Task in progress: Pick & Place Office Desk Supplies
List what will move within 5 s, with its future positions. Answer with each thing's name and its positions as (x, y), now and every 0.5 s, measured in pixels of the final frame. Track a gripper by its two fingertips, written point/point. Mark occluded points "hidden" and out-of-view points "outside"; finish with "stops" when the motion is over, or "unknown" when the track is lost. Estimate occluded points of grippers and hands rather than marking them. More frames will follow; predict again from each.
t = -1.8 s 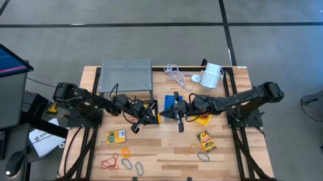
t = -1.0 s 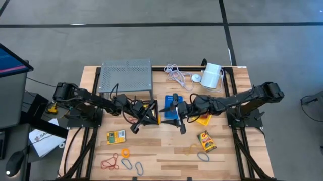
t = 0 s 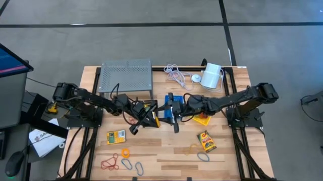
orange tape roll: (157, 122) (157, 121) (158, 120) (158, 120) (161, 119) (173, 112) (185, 105) (204, 103) (206, 110) (203, 110) (202, 110)
robot's left gripper: (159, 126)/(159, 127) (159, 126)/(159, 127) (161, 124)/(160, 126) (163, 121)/(158, 127) (163, 119)/(159, 125) (164, 110)/(160, 117) (154, 114)/(150, 119) (145, 110)/(143, 115) (148, 105)/(148, 110) stops
robot's right gripper: (155, 119)/(154, 111) (155, 117)/(155, 116) (157, 117)/(157, 117) (158, 118)/(158, 118) (158, 120)/(158, 120) (165, 117)/(165, 117) (184, 106)/(184, 106) (207, 102)/(207, 102) (208, 109)/(208, 109) (204, 111)/(204, 111) (205, 109)/(206, 108)

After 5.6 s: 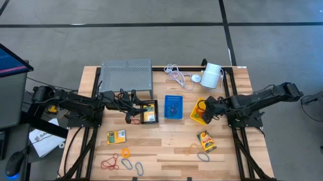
robot's right gripper: (203, 113)/(208, 108) (204, 119)/(206, 115) (212, 137)/(213, 134) (215, 150)/(215, 148) (216, 153)/(217, 150) (216, 152)/(217, 149) (214, 152)/(215, 149) (213, 152)/(214, 150) (212, 151)/(212, 149) stops

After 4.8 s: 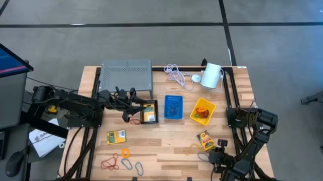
yellow crayon box: (207, 142) (207, 140) (208, 138) (208, 138) (208, 138) (207, 138) (209, 135) (211, 134) (212, 135) (212, 136) (208, 133)
robot's right gripper: (212, 150)/(212, 148) (212, 149)/(212, 149) (213, 150)/(213, 149) (213, 150)/(214, 147) (212, 148)/(212, 145) (210, 146)/(211, 144) (209, 145)/(209, 145) (211, 143)/(211, 143) (213, 141)/(213, 141) (212, 140)/(212, 140) (211, 135)/(211, 135)

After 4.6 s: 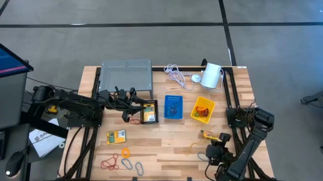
robot's left gripper: (147, 102)/(146, 107) (147, 102)/(146, 108) (147, 102)/(146, 107) (148, 102)/(147, 107) (163, 108)/(162, 115) (159, 106)/(158, 114) (158, 110)/(156, 118) stops
robot's right gripper: (211, 140)/(211, 140) (212, 132)/(212, 132) (212, 118)/(212, 118) (212, 112)/(212, 112) (218, 119)/(219, 118) (215, 131)/(221, 128) (210, 135)/(217, 131) (206, 136)/(212, 131) (206, 135)/(212, 130) (204, 136)/(214, 130) (205, 136)/(214, 132)

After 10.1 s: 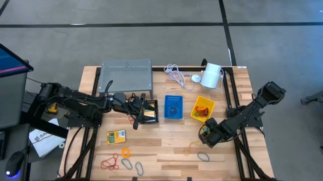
yellow crayon box: (208, 134) (208, 133) (205, 128) (196, 120) (185, 112) (172, 107) (172, 108) (172, 109) (172, 110) stops
robot's left gripper: (158, 111)/(156, 119) (158, 112)/(156, 119) (155, 111)/(153, 119) (155, 105)/(154, 113) (153, 96)/(153, 104) (146, 97)/(146, 103) (158, 99)/(158, 104) (158, 104)/(159, 102) (163, 109)/(166, 106) (165, 112)/(169, 109) (167, 110)/(170, 108)
robot's right gripper: (206, 136)/(213, 133) (205, 137)/(212, 133) (204, 132)/(209, 128) (193, 123)/(197, 119) (181, 116)/(185, 113) (170, 111)/(173, 106) (169, 113)/(172, 107) (170, 115)/(172, 108) (171, 117)/(173, 110) stops

